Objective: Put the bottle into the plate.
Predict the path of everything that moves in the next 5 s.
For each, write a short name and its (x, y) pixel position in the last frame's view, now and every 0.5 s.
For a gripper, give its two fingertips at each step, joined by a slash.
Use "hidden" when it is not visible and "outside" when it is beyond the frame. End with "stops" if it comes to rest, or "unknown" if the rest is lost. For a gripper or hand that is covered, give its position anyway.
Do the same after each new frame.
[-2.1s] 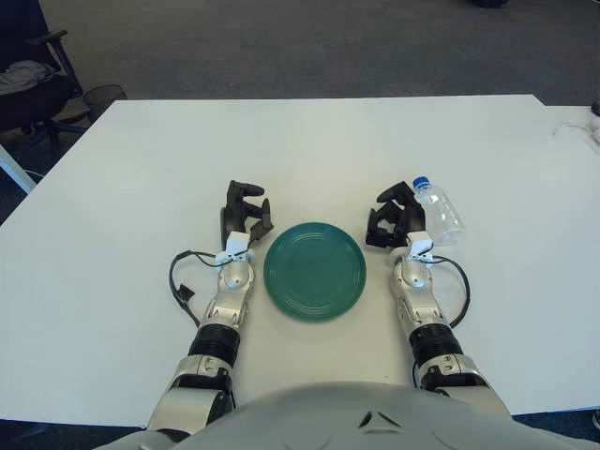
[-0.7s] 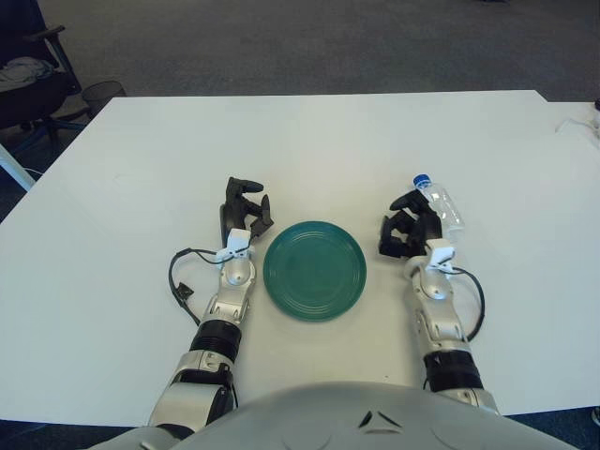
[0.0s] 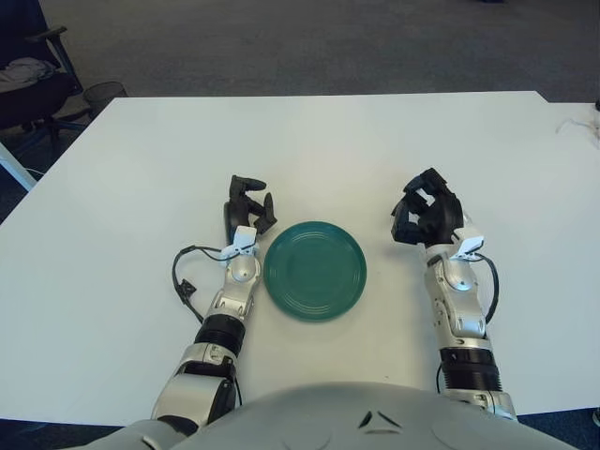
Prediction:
left gripper: (269, 193)/(265, 186) (269, 192)/(266, 186) (271, 191)/(268, 185) (273, 191)/(271, 184) (276, 191)/(273, 183) (279, 190)/(276, 183) (282, 190)/(279, 183) stops
right gripper: (402, 202)/(405, 189) (423, 191)/(428, 176) (446, 165)/(454, 149) (504, 137)/(518, 117) (532, 121)/(547, 103) (518, 131)/(532, 110) (469, 167)/(485, 130) (442, 191)/(459, 145) (445, 194)/(460, 147) (444, 191)/(458, 144) (435, 191)/(447, 146)

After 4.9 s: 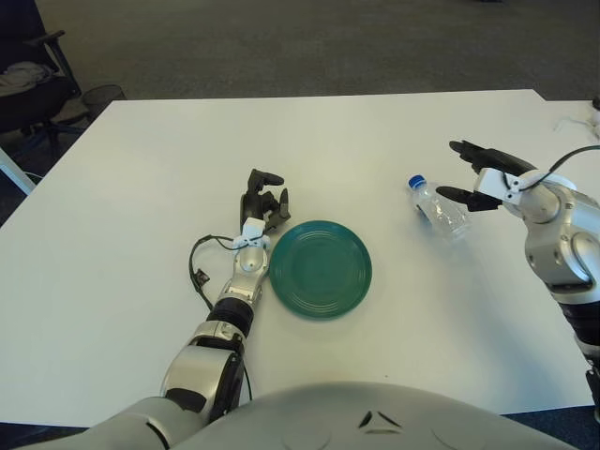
clear plastic bottle with blue cap: (440, 209) (440, 209) (440, 209) (440, 209) (440, 209) (440, 209) (437, 209) (434, 208) (429, 208) stops
right gripper: (437, 189)/(450, 143) (427, 197)/(437, 156) (427, 202)/(433, 155) (430, 206)/(434, 153) (434, 210)/(436, 156) (438, 214)/(440, 162) (432, 220)/(437, 170) (424, 228)/(432, 179) (418, 229)/(427, 182) stops

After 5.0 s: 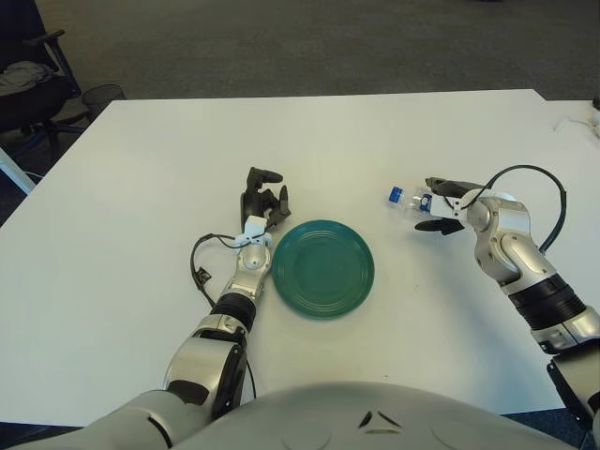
clear plastic bottle with blue cap: (427, 204) (427, 206) (428, 207) (431, 212) (434, 217) (434, 217) (433, 212) (431, 202) (431, 197) (419, 177) (383, 178)
right gripper: (415, 227)/(426, 181) (417, 228)/(427, 180) (425, 236)/(430, 185) (431, 243)/(432, 192) (433, 246)/(433, 196) (433, 247)/(434, 197) (431, 238)/(431, 194) (428, 224)/(426, 187) (426, 218)/(426, 183) (411, 199)/(410, 163) (377, 202)/(371, 163)

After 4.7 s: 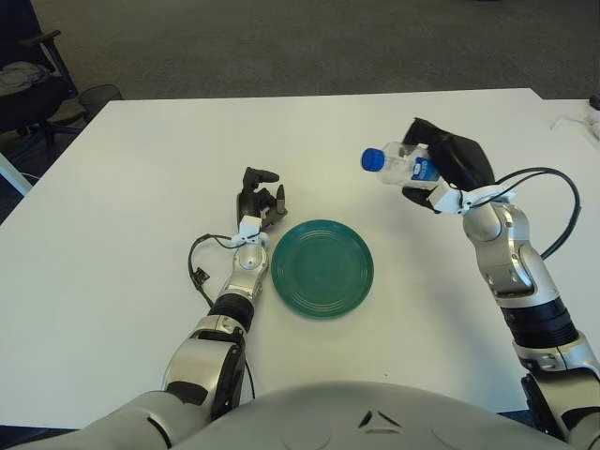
clear plastic bottle with blue cap: (413, 168) (363, 184) (326, 203) (316, 220) (317, 229) (324, 238) (326, 244) (324, 252) (317, 253) stops
right gripper: (403, 190)/(402, 153) (360, 209)/(351, 169) (330, 228)/(314, 187) (324, 242)/(304, 202) (328, 250)/(307, 212) (334, 259)/(314, 223) (337, 263)/(318, 225) (339, 261)/(319, 220) (341, 257)/(316, 214) (344, 252)/(319, 209) (362, 191)/(340, 140)

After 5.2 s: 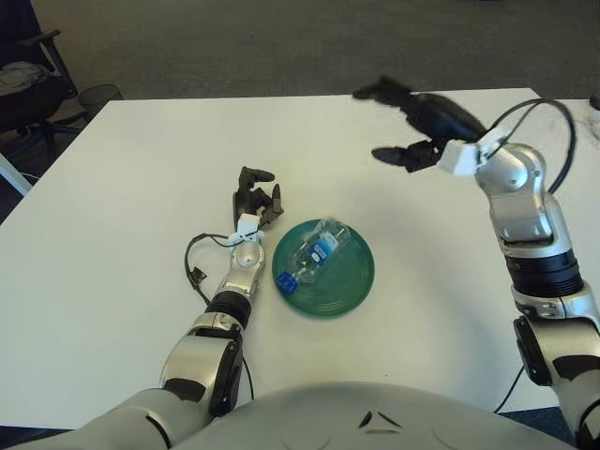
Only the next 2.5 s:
right gripper: (372, 153)/(353, 95) (411, 135)/(401, 100) (416, 148)/(407, 128) (410, 171)/(406, 162) (396, 187)/(397, 182) (385, 199)/(389, 194)

